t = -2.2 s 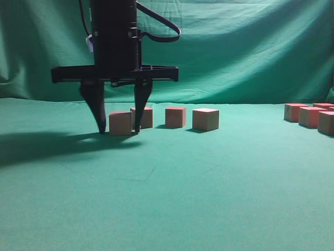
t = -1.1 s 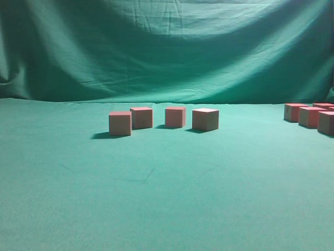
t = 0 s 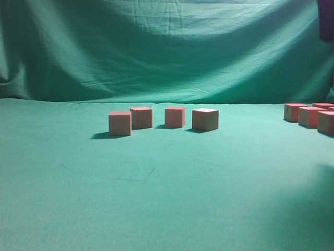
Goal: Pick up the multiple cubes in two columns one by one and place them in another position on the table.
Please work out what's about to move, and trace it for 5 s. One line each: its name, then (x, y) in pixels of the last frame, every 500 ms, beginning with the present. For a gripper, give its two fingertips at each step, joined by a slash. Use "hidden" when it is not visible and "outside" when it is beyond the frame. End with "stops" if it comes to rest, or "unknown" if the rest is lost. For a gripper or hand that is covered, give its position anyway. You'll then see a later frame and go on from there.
pink cube: (331, 123) (331, 123) (331, 123) (331, 123) (331, 124) (311, 96) (271, 31) (185, 52) (145, 97) (134, 117) (132, 123)
black robot gripper: outside outside (302, 109)/(333, 108) (297, 113)/(333, 112) (304, 127)/(333, 126) (294, 105)/(318, 103) (256, 42)/(282, 39) (171, 65)/(198, 61) (133, 108)/(157, 105) (121, 128)/(147, 123) (119, 135)/(145, 130)

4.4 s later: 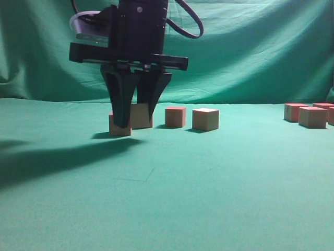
pink cube: (135, 116) (133, 122) (131, 127) stops
black robot gripper: (122, 127)/(148, 122) (120, 134)/(146, 129) (116, 139)/(146, 134) (108, 142)/(156, 133) (104, 143)/(161, 132) outside outside outside outside outside outside

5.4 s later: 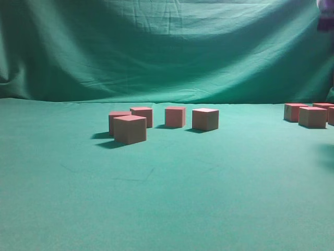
pink cube: hidden (284, 15) (182, 0) (165, 63) (161, 102) (159, 125) (161, 131) stops
black robot gripper: outside (273, 26)/(301, 23) (172, 4)/(197, 8) (160, 79)/(179, 74) (156, 118)/(173, 110) (154, 140)/(170, 130) (155, 145)/(173, 135) (150, 152)/(181, 129) (156, 98)/(192, 82) (185, 13)/(227, 11) (228, 37)/(271, 35)

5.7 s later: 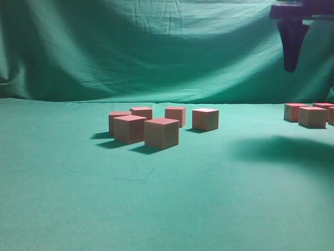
pink cube: (313, 117) (313, 117) (312, 117) (310, 113) (305, 98) hidden (273, 7) (223, 57) (203, 93) (197, 120) (196, 135)
black robot gripper: (290, 72)/(333, 70) (285, 102)/(329, 99) (285, 115)/(326, 113) (289, 120)/(322, 117) (293, 105)/(317, 102) outside (256, 14)/(296, 9) (204, 66)/(242, 62) (183, 104)/(216, 100) (179, 131)/(209, 126) (179, 147)/(209, 142)

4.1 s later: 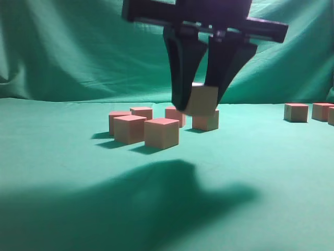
pink cube: (200, 99) (196, 126) (196, 138) stops
black robot gripper: (181, 110)/(211, 107) (178, 137)/(208, 132) (179, 150)/(209, 145) (176, 153)/(214, 147) outside outside outside (333, 86)/(333, 85) (331, 104)/(333, 103) (324, 119)/(333, 117) outside

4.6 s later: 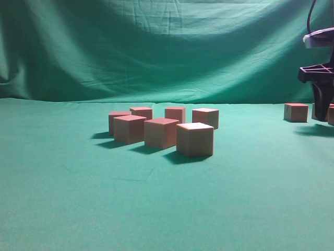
pink cube: (333, 116) hidden hidden hidden hidden hidden (197, 94) (197, 128) (199, 145) (198, 150) (198, 152)
black robot gripper: (321, 121)/(333, 120) outside outside outside outside outside (181, 106)/(213, 97) (181, 141)/(211, 129) (185, 158)/(214, 142) (184, 159)/(214, 143) (173, 165)/(225, 142)

